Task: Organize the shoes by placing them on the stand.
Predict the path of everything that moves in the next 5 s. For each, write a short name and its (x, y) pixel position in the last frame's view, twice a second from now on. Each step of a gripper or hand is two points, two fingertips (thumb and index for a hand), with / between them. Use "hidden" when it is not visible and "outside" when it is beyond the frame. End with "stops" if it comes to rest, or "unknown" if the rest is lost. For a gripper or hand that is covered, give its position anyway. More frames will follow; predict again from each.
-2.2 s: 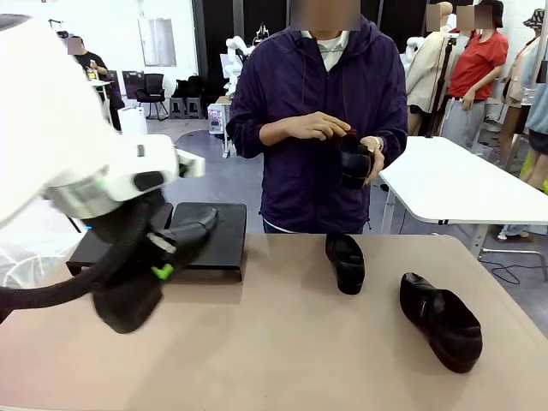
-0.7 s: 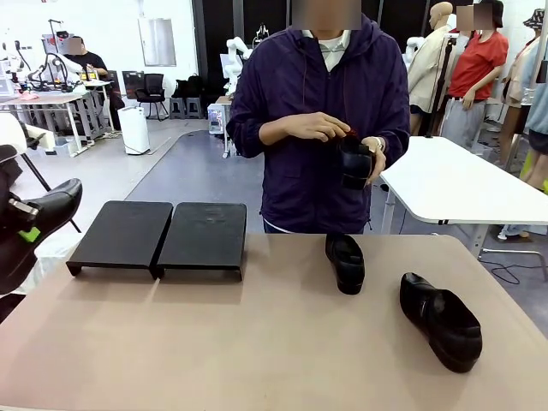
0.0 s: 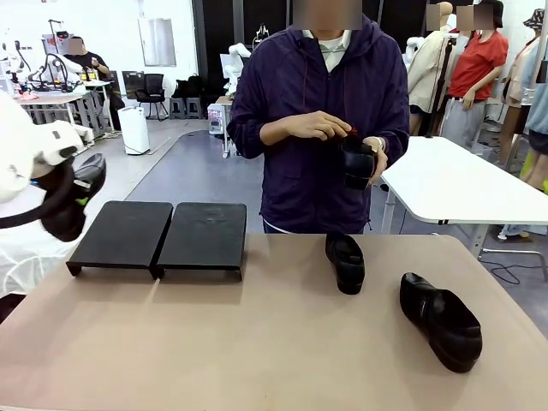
black leather shoe: (74, 199) (91, 199) (94, 208) (96, 216) (99, 224) stops
robot's left gripper: (79, 200)/(77, 200) (97, 200)/(95, 200) (100, 210)/(99, 210) (102, 216)/(101, 216) (108, 216)/(97, 214) (114, 204)/(87, 200) (84, 192)/(59, 186) outside outside outside outside

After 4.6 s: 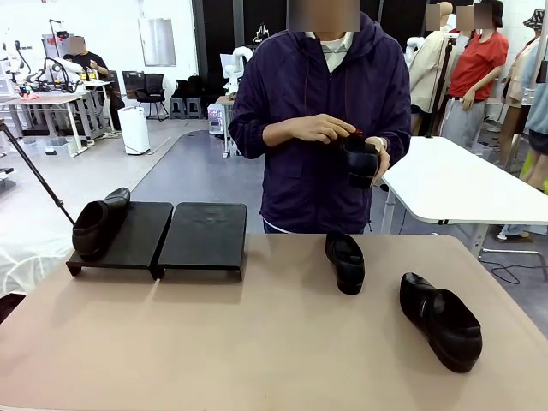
black leather shoe: (360, 159) (354, 158) (348, 156) (349, 156) (354, 159) (375, 180) (410, 220) (445, 260) (481, 300) (502, 324) (502, 324)
brown wooden shoe brush: (342, 132) (331, 128) (310, 115) (310, 114) (316, 116) (322, 119) (323, 125) (324, 130) (325, 136) (326, 136) (322, 127)
hand on the left: (336, 122)/(355, 130) (324, 118)/(343, 126) (307, 106)/(321, 116) (308, 106)/(323, 117) (313, 109)/(328, 120) (318, 112)/(333, 124) (320, 117)/(334, 131) (321, 122)/(334, 138) (323, 127)/(335, 144) (323, 127)/(335, 144) (318, 119)/(334, 133)
hand on the right: (366, 141)/(372, 182) (358, 139)/(369, 179) (352, 135)/(363, 174) (353, 136)/(364, 175) (358, 138)/(370, 178) (381, 159)/(394, 195) (425, 205)/(436, 232) (469, 251)/(478, 268) (512, 298)/(520, 304) (520, 301)/(532, 303) (439, 250)/(449, 251)
robot's right gripper: outside outside (545, 283)/(515, 250) (468, 327)/(414, 313) (488, 311)/(437, 290) (459, 260)/(416, 244) outside/(509, 252) outside outside outside outside

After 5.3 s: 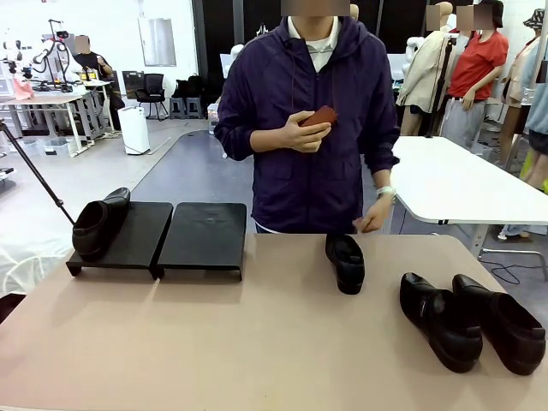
brown wooden shoe brush: (319, 119) (312, 115) (306, 112) (305, 113) (311, 115) (320, 113) (320, 112) (320, 113) (321, 114) stops
hand on the left: (313, 112)/(330, 124) (307, 108)/(323, 120) (301, 105)/(317, 116) (300, 106)/(316, 117) (304, 106)/(323, 119) (306, 101)/(332, 116) (303, 100)/(333, 113) (303, 101)/(333, 113) (306, 103)/(334, 115) (308, 102)/(335, 115) (312, 102)/(337, 115)
hand on the right: (360, 229)/(355, 223) (356, 233)/(357, 235) (353, 237)/(359, 244) (353, 238)/(359, 245) (356, 239)/(362, 246) (365, 239)/(371, 246) stops
robot's right gripper: outside outside outside outside/(522, 232) (441, 226)/(402, 220) (430, 228)/(392, 223) (406, 229)/(370, 232) (378, 236)/(346, 239) (358, 250)/(328, 252) (349, 261)/(320, 264) (344, 263)/(326, 265)

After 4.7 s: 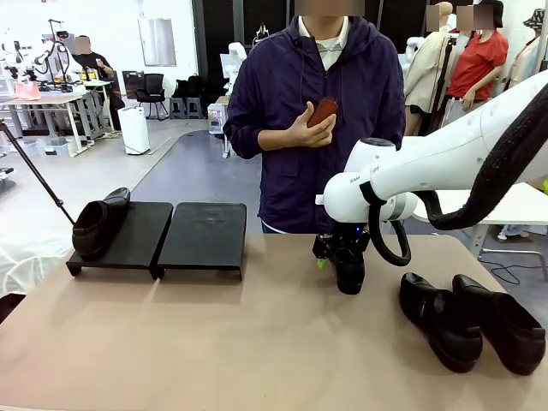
black leather shoe: (346, 262) (346, 262) (346, 262) (365, 251) (401, 264) (411, 288) (376, 296) (317, 308) (294, 313) (287, 320) (286, 324)
brown wooden shoe brush: (323, 114) (325, 115) (325, 115) (327, 115) (328, 115) (328, 115) (329, 115) (330, 115) (331, 115) stops
hand on the left: (309, 102)/(336, 115) (314, 102)/(338, 115) (315, 103)/(339, 116) (316, 102)/(340, 115) (318, 102)/(341, 115) (319, 102)/(341, 115) (320, 101)/(342, 115) (320, 102)/(342, 116) (322, 102)/(343, 117) (325, 103)/(345, 118) (326, 105)/(347, 119)
robot's right gripper: (349, 262)/(322, 265) (341, 264)/(328, 266) (338, 264)/(337, 264) (350, 248)/(348, 248) (396, 260)/(395, 260) (417, 278)/(415, 278) (385, 289)/(383, 288) (298, 316)/(296, 316) (280, 321)/(278, 321) (275, 324)/(269, 324) (282, 314)/(255, 314)

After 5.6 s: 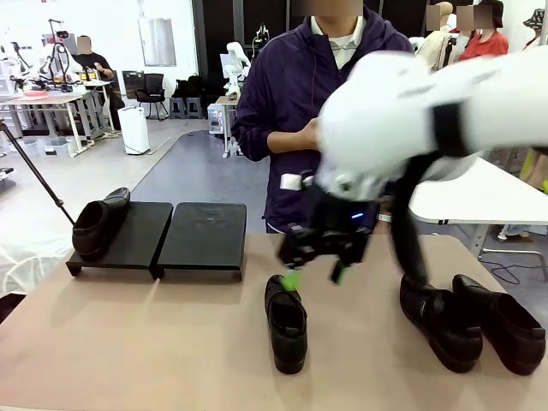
brown wooden shoe brush: (337, 116) (338, 117) (338, 120) (334, 120) (328, 120) stops
hand on the left: (327, 109)/(348, 120) (328, 112)/(351, 121) (328, 119)/(350, 122) (325, 116)/(348, 121) (320, 111)/(342, 120) (318, 112)/(337, 121) stops
robot's left gripper: outside outside outside outside outside (140, 228)/(112, 228) (252, 278)/(212, 278) (261, 283)/(221, 284) (271, 293)/(231, 296) (294, 308)/(253, 316) (294, 321)/(254, 329)
robot's right gripper: (336, 284)/(292, 286) (479, 275)/(457, 273) (498, 285)/(469, 277) (503, 284)/(476, 277) stops

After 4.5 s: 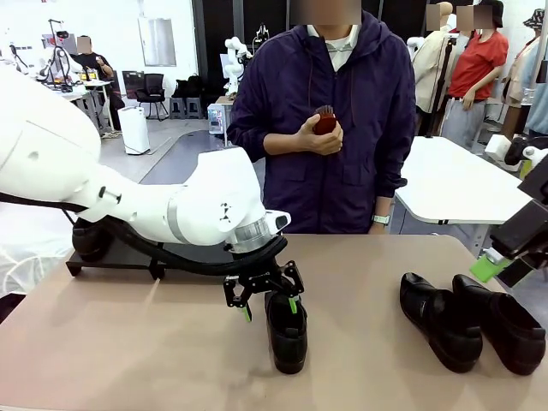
black leather shoe: (286, 324) (286, 324) (286, 324) (286, 324) (280, 301) (261, 269) (251, 264) (226, 244) (155, 223) (90, 216) (107, 211)
robot's left gripper: (294, 308)/(253, 316) (294, 321)/(254, 329) (285, 323)/(257, 329) (276, 328)/(268, 329) (273, 317)/(271, 317) (245, 266)/(243, 265) (227, 270)/(225, 270) (226, 260)/(224, 260) (117, 235)/(115, 235) (64, 229)/(63, 229) (69, 235)/(67, 236)

